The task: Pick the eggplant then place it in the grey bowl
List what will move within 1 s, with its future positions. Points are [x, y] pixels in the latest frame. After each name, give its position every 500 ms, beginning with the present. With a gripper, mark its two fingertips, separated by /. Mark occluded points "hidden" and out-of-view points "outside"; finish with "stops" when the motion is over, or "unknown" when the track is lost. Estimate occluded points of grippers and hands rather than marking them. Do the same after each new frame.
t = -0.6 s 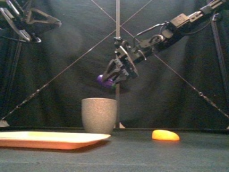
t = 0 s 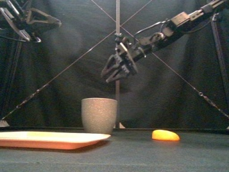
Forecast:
right gripper: [101, 76]/[107, 82] [144, 29]/[144, 39] [190, 20]/[182, 32]

